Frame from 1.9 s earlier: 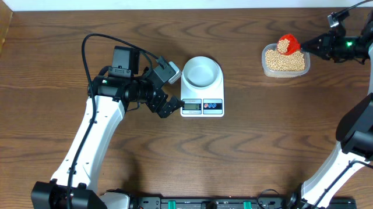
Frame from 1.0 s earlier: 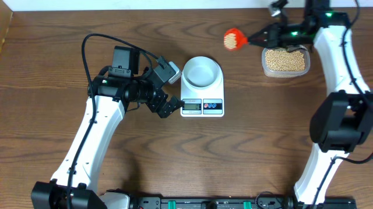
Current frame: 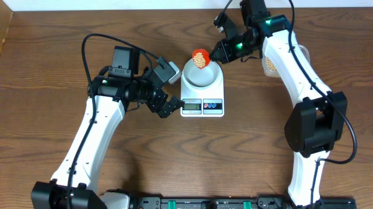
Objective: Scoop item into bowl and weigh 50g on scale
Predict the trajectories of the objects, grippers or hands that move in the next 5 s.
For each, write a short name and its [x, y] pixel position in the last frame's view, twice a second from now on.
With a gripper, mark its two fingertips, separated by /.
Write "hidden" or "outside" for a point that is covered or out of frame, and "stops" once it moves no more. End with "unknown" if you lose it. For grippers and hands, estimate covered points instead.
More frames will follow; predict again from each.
red scoop: [202, 59] [202, 64] [201, 64] [201, 60] hidden hidden hidden hidden [299, 63] hidden hidden
robot's right gripper: [211, 57]/[211, 57] [208, 64]/[208, 64] [207, 62]/[207, 62] [207, 62]/[207, 62] [206, 61]/[206, 61] [235, 40]/[235, 40] [279, 44]/[279, 44] [302, 53]/[302, 53] [295, 62]/[295, 62] [295, 60]/[295, 60] [289, 63]/[289, 63]

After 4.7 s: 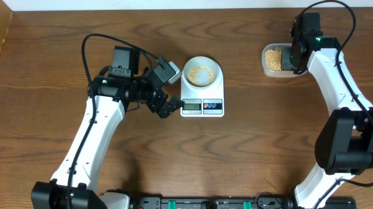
red scoop: hidden hidden [289, 61] [287, 61] [287, 61] [289, 60] [292, 58] [291, 53] [280, 47] [251, 44] [220, 45]
robot's right gripper: [295, 62]/[295, 62] [286, 63]/[286, 63] [290, 62]/[290, 62] [289, 63]/[289, 63] [291, 63]/[291, 63] [297, 63]/[297, 63] [303, 61]/[303, 61] [302, 57]/[302, 57] [297, 53]/[297, 53] [261, 45]/[261, 45] [229, 47]/[229, 47]

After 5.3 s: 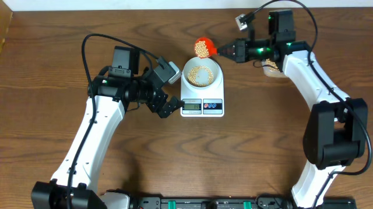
red scoop: [206, 48] [200, 56] [201, 61] [201, 62] [203, 60] [205, 55] [206, 50] hidden hidden hidden hidden
robot's right gripper: [218, 51]/[218, 51] [210, 58]/[210, 58] [213, 61]/[213, 61] [206, 68]/[206, 68] [207, 67]/[207, 67] [207, 67]/[207, 67] [207, 63]/[207, 63] [242, 45]/[242, 45] [293, 58]/[293, 58] [288, 65]/[288, 65] [288, 64]/[288, 64]

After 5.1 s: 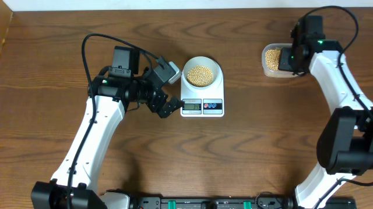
red scoop: hidden hidden [286, 60] [289, 56] [280, 52] [271, 48] [247, 46] [218, 51] [206, 56] [203, 58] [202, 59]
robot's right gripper: [288, 63]/[288, 63] [284, 62]/[284, 62] [292, 62]/[292, 62] [298, 59]/[298, 59] [296, 55]/[296, 55] [288, 52]/[288, 52] [255, 50]/[255, 50] [228, 54]/[228, 54] [217, 59]/[217, 59] [210, 62]/[210, 62] [209, 63]/[209, 63]

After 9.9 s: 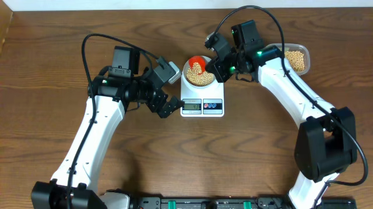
robot's right gripper: [207, 68]/[207, 68] [208, 66]/[208, 66] [208, 66]/[208, 66] [208, 66]/[208, 66] [209, 66]/[209, 66] [210, 65]/[210, 65] [210, 65]/[210, 65] [210, 65]/[210, 65] [210, 65]/[210, 65] [207, 66]/[207, 66] [214, 59]/[214, 59]

